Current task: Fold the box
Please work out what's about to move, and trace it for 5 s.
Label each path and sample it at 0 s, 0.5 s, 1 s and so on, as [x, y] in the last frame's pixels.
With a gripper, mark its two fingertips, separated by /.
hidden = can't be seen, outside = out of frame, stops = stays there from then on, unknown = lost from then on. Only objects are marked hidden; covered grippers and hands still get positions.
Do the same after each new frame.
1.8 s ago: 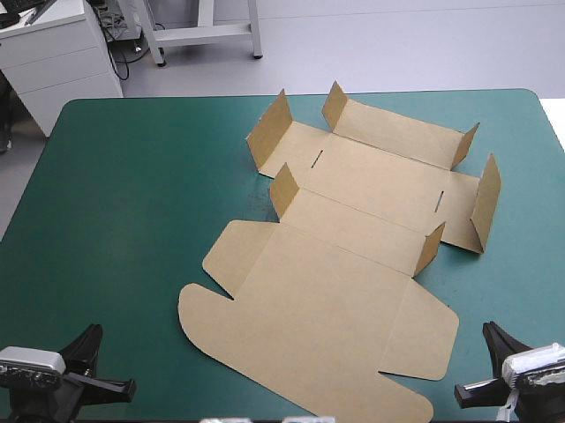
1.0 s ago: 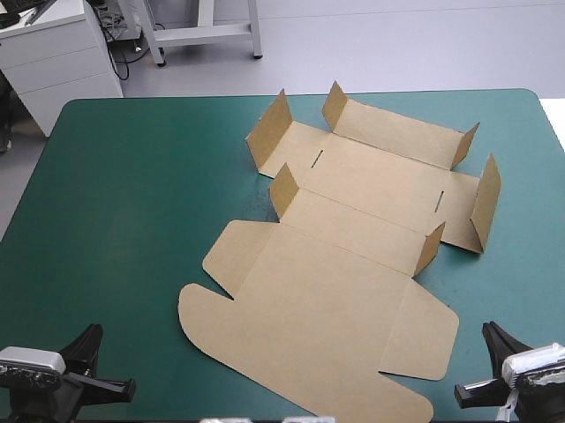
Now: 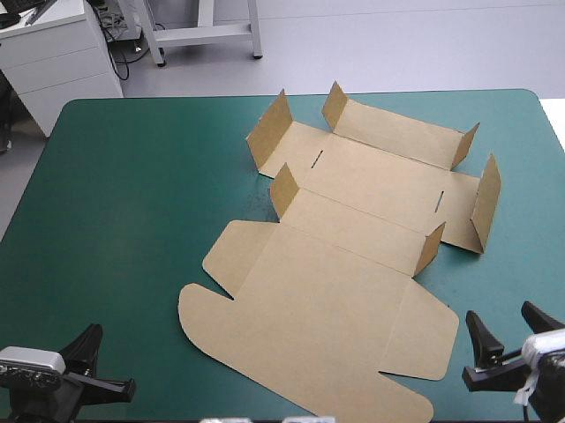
brown cardboard box: [344, 257] [344, 257] [344, 257] [344, 257] [344, 258] [340, 265] [326, 266] [305, 270] [290, 272] stops
left gripper: [93, 325]/[100, 326] [93, 325]/[100, 326] [93, 325]/[100, 326] [93, 325]/[100, 326] [93, 325]/[100, 326] [93, 325]/[100, 326] [93, 325]/[100, 326] [93, 325]/[100, 326] [93, 325]/[100, 326] [89, 325]/[104, 326] [72, 317]/[116, 320]
right gripper: [470, 312]/[526, 302] [462, 255]/[509, 250] [426, 236]/[467, 247] [427, 242]/[450, 247] [427, 246]/[433, 246] [421, 231]/[426, 230] [360, 196]/[364, 193] [322, 192]/[324, 188] [296, 190]/[300, 182] [310, 176]/[326, 159] [379, 180]/[406, 164]

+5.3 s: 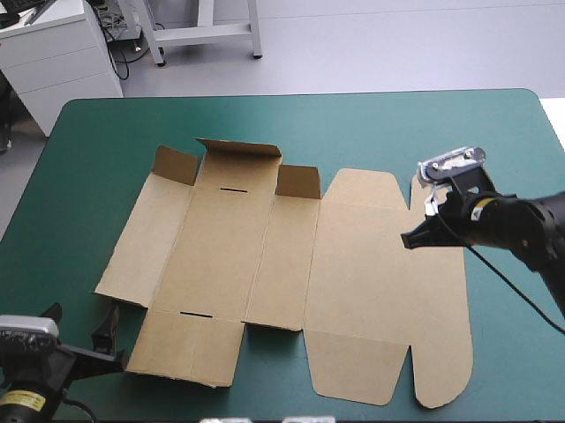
brown cardboard box: [290, 272] [290, 272] [290, 272] [290, 272] [290, 272] [290, 272] [290, 270] [289, 268] [288, 264] [317, 275] [315, 287]
left gripper: [57, 304]/[116, 307] [68, 247]/[116, 252] [95, 222]/[127, 230] [87, 244]/[124, 236] [113, 264]/[146, 252] [128, 268]/[161, 257] [137, 262]/[161, 255] [144, 251]/[152, 248] [200, 171]/[204, 174] [245, 163]/[247, 168] [258, 171]/[259, 177]
right gripper: [423, 233]/[455, 219] [443, 297]/[478, 281] [449, 335]/[485, 319] [448, 338]/[484, 321] [448, 337]/[484, 321] [448, 337]/[484, 320] [448, 338]/[484, 322] [448, 341]/[485, 325] [447, 345]/[483, 328] stops

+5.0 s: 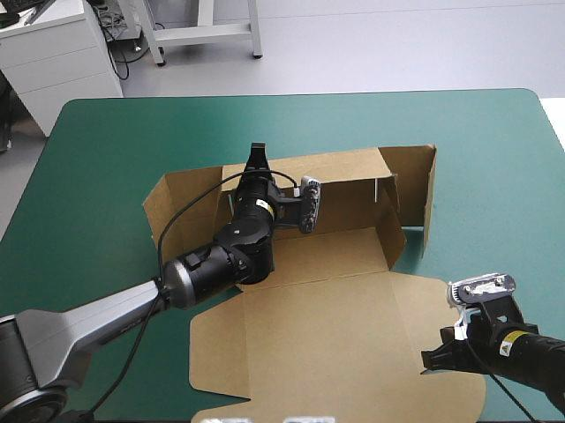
brown cardboard box: [315, 286] [313, 290] [321, 299] stops
left gripper: [258, 171]/[259, 176] [255, 182]/[256, 187] [273, 196]/[273, 201] stops
right gripper: [444, 346]/[480, 330] [444, 346]/[480, 330] [444, 346]/[478, 330] [440, 331]/[445, 326] [467, 273]/[473, 271] [453, 171]/[459, 169] [452, 165]/[457, 162] [441, 191]/[445, 190] [429, 230]/[433, 226] [401, 249]/[402, 244] [381, 255]/[382, 249]

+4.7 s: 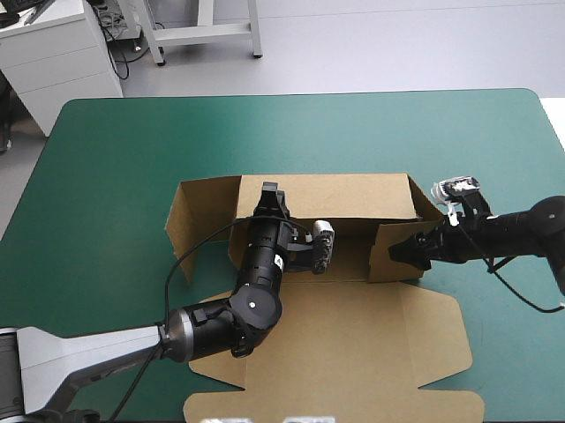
brown cardboard box: [320, 300] [318, 300] [314, 301] [309, 303] [311, 299] [320, 286] [319, 280] [317, 276] [315, 276] [311, 275] [306, 274]
left gripper: [275, 196]/[275, 201] [274, 196]/[274, 201] [270, 195]/[270, 201] [275, 191]/[273, 210] [291, 187]/[287, 226] [306, 191]/[301, 232] [302, 192]/[298, 232] [277, 182]/[284, 225] [202, 150]/[236, 204] [154, 170]/[175, 204] [107, 191]/[114, 203]
right gripper: [389, 256]/[390, 250] [376, 254]/[376, 248] [378, 246]/[387, 239] [388, 237]/[403, 233] [388, 228]/[398, 225] [390, 205]/[400, 202] [386, 195]/[395, 192] [382, 190]/[391, 187] [381, 190]/[389, 187] [377, 186]/[386, 183] [373, 182]/[382, 179]

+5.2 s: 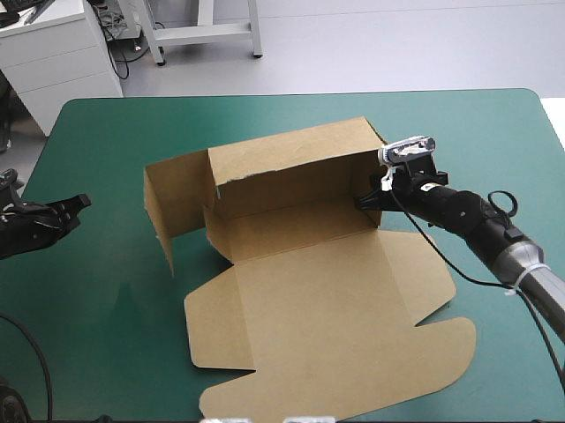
brown cardboard box: [305, 273] [308, 266] [312, 276] [317, 290] [321, 300] stops
right gripper: [372, 181]/[380, 178] [385, 174]/[393, 172] [386, 185]/[394, 183] [384, 200]/[392, 198] [382, 212]/[392, 210] [374, 199]/[403, 196] [367, 187]/[414, 183] [386, 178]/[433, 172] [367, 201]/[417, 197] [375, 216]/[400, 212] [383, 218]/[393, 216]

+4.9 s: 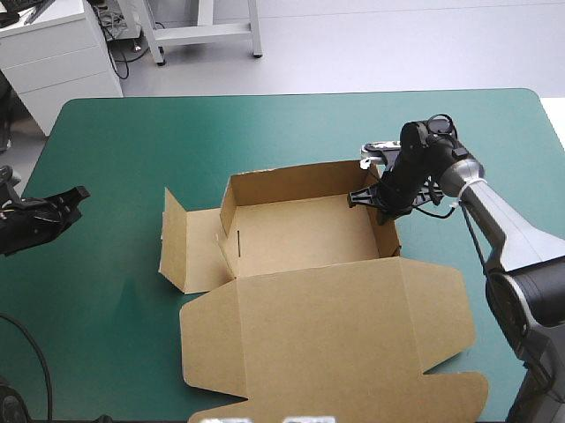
brown cardboard box: [321, 300] [321, 266] [287, 257] [280, 251] [292, 248] [309, 249] [322, 252] [330, 253] [322, 255] [317, 258] [315, 258]
left gripper: [87, 191]/[88, 196] [86, 194]/[88, 199] [100, 201]/[101, 205] [128, 203]/[129, 207] [174, 206]/[174, 211] [203, 201]/[203, 206] [216, 189]/[216, 196] [239, 186]/[239, 193] [236, 180]/[236, 187] [241, 188]/[241, 195] [229, 189]/[222, 194]
right gripper: [380, 223]/[390, 220] [403, 183]/[412, 180] [389, 172]/[398, 169] [377, 164]/[386, 161] [372, 158]/[381, 155] [377, 157]/[386, 154] [387, 158]/[396, 156] [392, 159]/[401, 157] [383, 166]/[392, 163] [369, 167]/[378, 165] [372, 166]/[381, 163]

